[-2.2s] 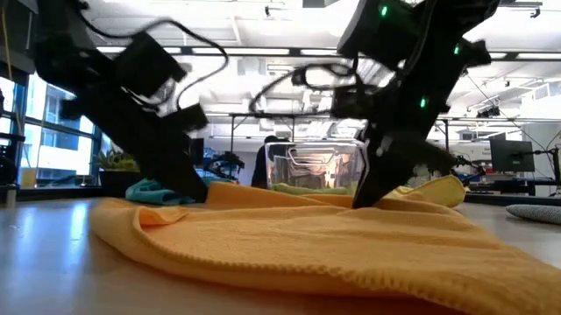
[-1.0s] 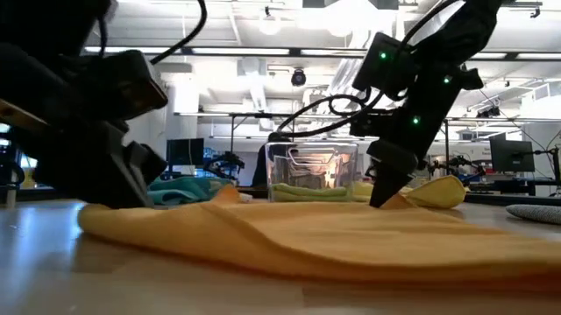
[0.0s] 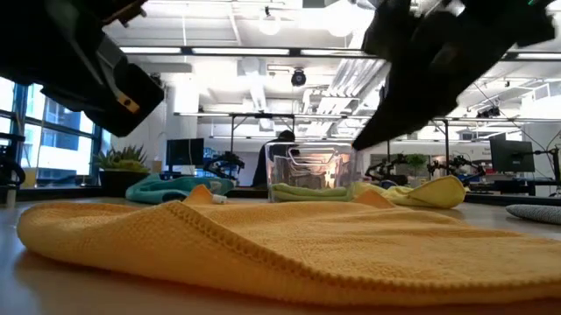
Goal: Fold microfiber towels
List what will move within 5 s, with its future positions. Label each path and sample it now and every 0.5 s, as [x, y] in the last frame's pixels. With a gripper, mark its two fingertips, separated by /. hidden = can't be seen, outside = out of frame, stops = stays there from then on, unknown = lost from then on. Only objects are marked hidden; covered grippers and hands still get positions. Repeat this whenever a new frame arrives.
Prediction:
orange microfiber towel: [288, 249] [288, 249] [287, 248] [285, 244] [287, 219] [300, 197] [299, 192] [286, 193] [279, 194] [273, 192] [262, 189]
robot's left gripper: [112, 103]/[102, 96] [149, 195]/[107, 187] [123, 224]/[90, 218] [109, 182]/[107, 181] [184, 128]/[184, 128] [196, 105]/[196, 105] [193, 109]/[193, 109] [182, 109]/[182, 109] [176, 107]/[176, 107] [164, 99]/[164, 99] [150, 92]/[150, 92]
robot's right gripper: [355, 146]/[355, 146] [373, 101]/[368, 109] [392, 120]/[385, 125] [411, 137]/[402, 140] [503, 115]/[456, 131] outside/[493, 172] [559, 248]/[516, 210] outside/[542, 197] [510, 202]/[502, 187] [499, 224]/[494, 211] [514, 203]/[514, 202]

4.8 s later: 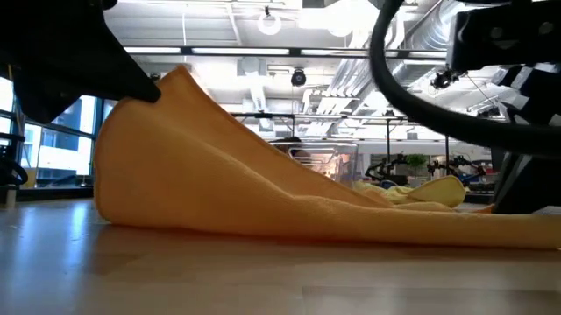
orange microfiber towel: [268, 191] [252, 186] [235, 181] [219, 177] [210, 195] [219, 204] [224, 208] [224, 210] [224, 211] [221, 212] [214, 212]
robot's left gripper: [160, 97]/[160, 97] [101, 43]/[101, 43] outside [82, 94]/[82, 94] [99, 163]/[99, 163] [129, 170]/[129, 170] [104, 181]/[111, 183] [135, 153]/[135, 154] [167, 160]/[167, 160] [163, 205]/[163, 205] [150, 186]/[150, 186]
robot's right gripper: [499, 214]/[498, 213] [516, 129]/[516, 129] [522, 62]/[522, 62] [361, 104]/[361, 104] [342, 161]/[342, 161] [339, 164]/[339, 164] [339, 171]/[339, 170] [344, 137]/[345, 133] [334, 173]/[336, 173] [355, 207]/[355, 207] [350, 167]/[350, 167]

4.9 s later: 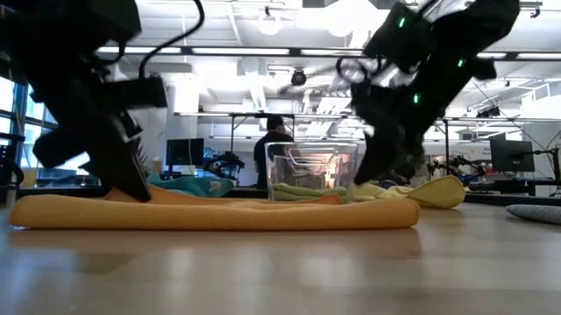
orange microfiber towel: [215, 212] [213, 211] [213, 211] [214, 211] [217, 211] [229, 211] [231, 211] [231, 211] [232, 211] [236, 211] [239, 211]
robot's left gripper: [149, 198]/[149, 198] [157, 178]/[157, 178] [147, 171]/[147, 171] [143, 170]/[143, 170] stops
robot's right gripper: [355, 182]/[355, 182] [383, 191]/[383, 191] [383, 184]/[394, 198] [384, 201]/[393, 211] [396, 207]/[396, 208] [413, 214]/[415, 217] [361, 182]/[370, 184] [339, 194]/[344, 192] [340, 195]/[340, 195] [350, 181]/[350, 181] [355, 194]/[358, 195]

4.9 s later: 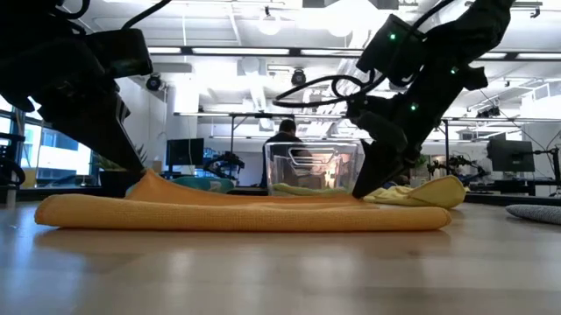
orange microfiber towel: [239, 211] [239, 212] [238, 214] [236, 215] [241, 216] [250, 217] [250, 217] [264, 215] [276, 214] stops
robot's left gripper: [141, 169]/[141, 169] [167, 176]/[167, 176] [162, 206]/[162, 206] [149, 208]/[149, 208] [126, 212]/[126, 212] [116, 207]/[116, 207] [140, 189]/[140, 189] [124, 197]/[124, 197] [143, 160]/[143, 160] [137, 142]/[137, 142] [147, 102]/[147, 102]
robot's right gripper: [355, 196]/[356, 196] [357, 147]/[361, 152] [366, 197]/[366, 198] [386, 222]/[386, 222] [396, 220]/[396, 220] [384, 194]/[384, 194] [321, 181]/[323, 182] [322, 208]/[322, 208] [306, 144]/[308, 145] [224, 152]/[224, 152] [205, 222]/[205, 222]

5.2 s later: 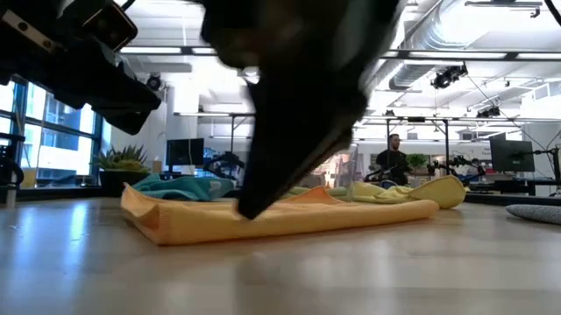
orange microfiber towel: [273, 216] [273, 216] [273, 216] [273, 218] [314, 246] [314, 246] [314, 246] [329, 241] [345, 235] [358, 231] [358, 231]
robot's left gripper: [156, 103]/[156, 103] [150, 103]/[150, 102] [175, 89]/[175, 89] [175, 103]/[175, 103] [173, 103]/[173, 103] [173, 102]/[173, 102] [173, 102]/[173, 102] [174, 102]/[174, 102] [168, 102]/[168, 102] [215, 117]/[215, 115] [258, 183]/[264, 183]
robot's right gripper: [253, 217]/[253, 217] [324, 86]/[324, 86] [176, 126]/[176, 126] [203, 239]/[203, 239] [459, 215]/[459, 215] [398, 146]/[398, 146] [378, 211]/[378, 211] [353, 207]/[353, 207] [336, 162]/[336, 162] [345, 157]/[345, 157] [346, 155]/[346, 155]

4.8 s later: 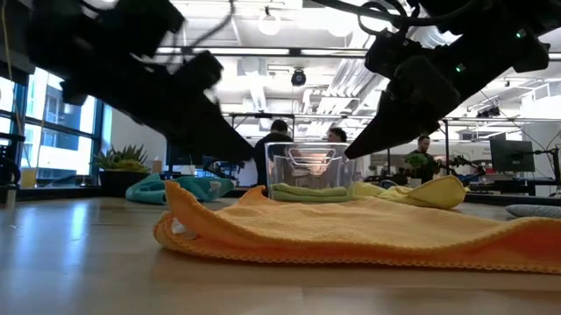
robot's left gripper: [252, 159]/[255, 156] [258, 191]/[263, 193] [264, 185]/[264, 185] [263, 186]/[265, 186] [262, 149]/[265, 147] [196, 123]/[192, 122] [152, 51]/[125, 41] [154, 76]/[53, 47] [185, 98]/[61, 74] [222, 190]/[172, 225] [190, 219]/[162, 240]
robot's right gripper: [346, 155]/[346, 155] [346, 155]/[346, 155] [346, 156]/[346, 156] [346, 156]/[346, 156] [351, 155]/[351, 155] [366, 134]/[365, 135] [405, 109]/[396, 114] [455, 93]/[431, 103] [466, 101]/[439, 108] stops

